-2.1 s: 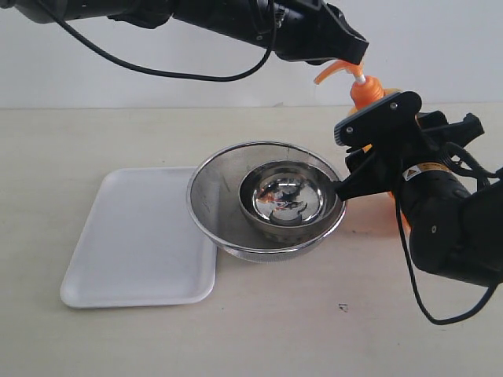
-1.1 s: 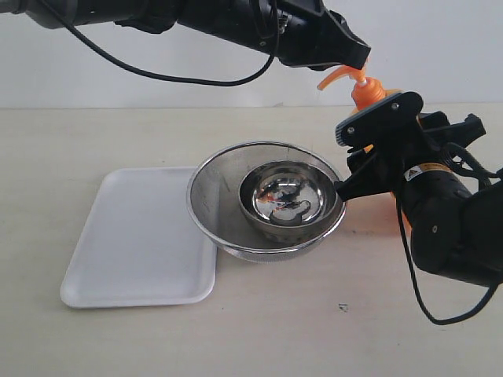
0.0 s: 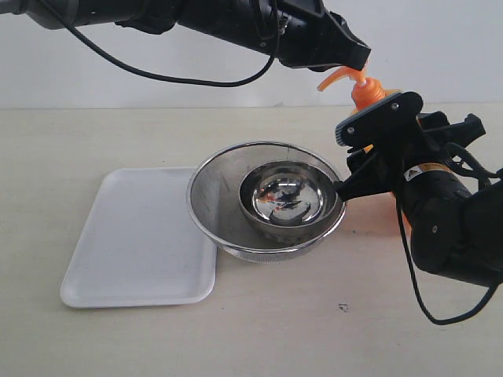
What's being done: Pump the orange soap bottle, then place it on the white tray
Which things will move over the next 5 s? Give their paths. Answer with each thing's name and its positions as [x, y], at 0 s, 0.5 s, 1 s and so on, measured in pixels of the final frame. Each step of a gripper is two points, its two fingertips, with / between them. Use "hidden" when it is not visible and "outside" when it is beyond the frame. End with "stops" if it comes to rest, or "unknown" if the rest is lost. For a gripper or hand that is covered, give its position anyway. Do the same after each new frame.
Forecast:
orange soap pump bottle: [391, 156] [391, 156] [390, 156] [387, 156] [371, 156] [374, 153] [376, 150] [374, 148] [370, 148] stops
robot's left gripper: [363, 74]/[365, 75] [363, 74]/[366, 75] [363, 74]/[366, 75] [360, 65]/[363, 67] [370, 50]/[373, 52] outside outside outside outside outside/[296, 0] outside
robot's right gripper: [353, 145]/[399, 119] [353, 145]/[399, 119] [353, 145]/[399, 119] [351, 146]/[396, 119] [329, 148]/[371, 119] [337, 144]/[382, 117] [342, 139]/[391, 117] [339, 137]/[389, 118] [332, 141]/[380, 120] stops

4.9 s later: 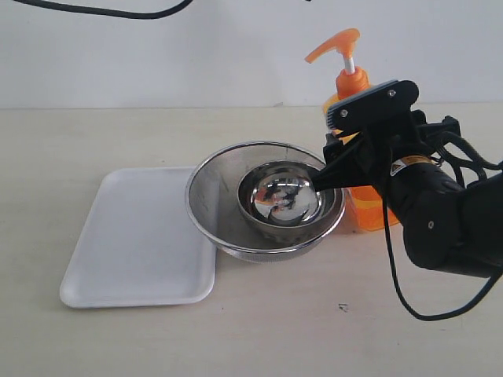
robot's left gripper: outside outside outside [343, 19]/[346, 20] [345, 24]/[348, 26] [344, 30]/[346, 31] [341, 38]/[344, 39] [345, 42]/[348, 43] [345, 43]/[348, 44] [344, 49]/[347, 50] [346, 52]/[349, 53]

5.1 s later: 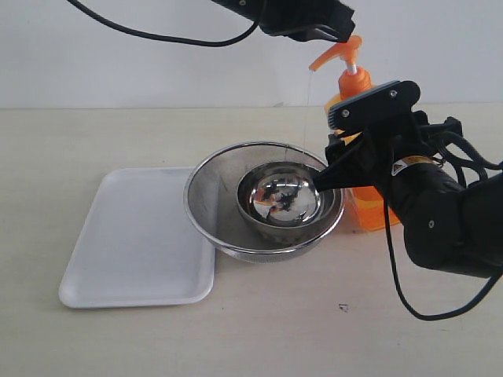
robot's left gripper: [346, 52]/[349, 53] [349, 57]/[352, 58] [351, 59]/[354, 60] [350, 63]/[353, 65] [343, 145]/[345, 146] [341, 77]/[343, 79] outside outside outside outside outside

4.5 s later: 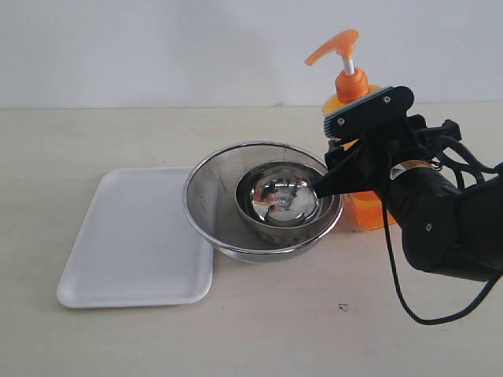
orange soap pump bottle: [366, 148] [366, 148] [366, 148] [375, 147] [384, 147] [389, 138] [393, 122] [383, 94] [343, 73] [272, 59] [200, 44]
robot's right gripper: [334, 144]/[381, 123] [334, 145]/[381, 123] [334, 144]/[381, 122] [343, 140]/[393, 124] [356, 135]/[408, 132] [357, 130]/[410, 127] [364, 108]/[419, 101] [364, 103]/[421, 93] [323, 18]/[382, 4] outside outside

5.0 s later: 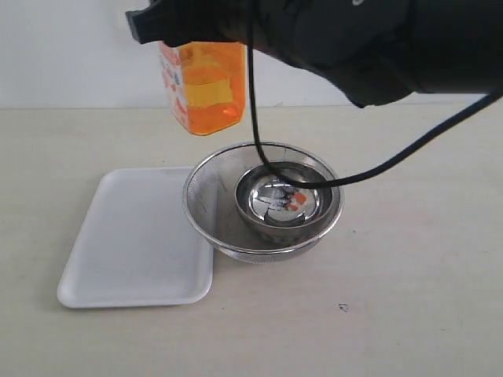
orange soap pump bottle: [200, 44] [151, 69] [110, 95] [103, 127] [101, 152] [99, 159] [97, 160] [98, 160] [108, 159] stops
robot's right gripper: outside [70, 20]/outside [68, 86]/[117, 58] [77, 133]/[124, 109] [63, 147]/[109, 118] [59, 141]/[109, 110] [48, 128]/[101, 95] [55, 138]/[104, 102] [74, 137]/[122, 103] [62, 146]/[127, 103] [59, 153]/[128, 111]

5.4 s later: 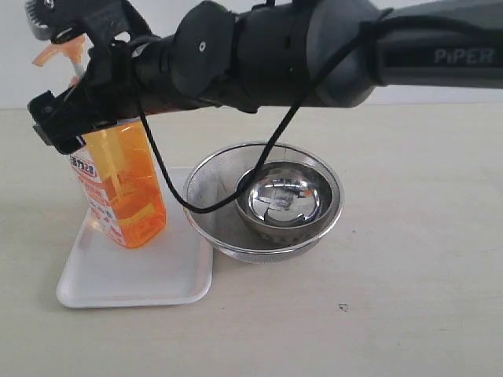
robot's right gripper: [43, 118]/[116, 72] [62, 113]/[132, 63] [110, 97]/[167, 30] [210, 102]/[254, 24] [216, 119]/[246, 71] [221, 87]/[222, 85] [213, 86]/[213, 86] [221, 84]/[221, 84] [202, 78]/[202, 78] [202, 77]/[202, 77] [197, 90]/[197, 90]

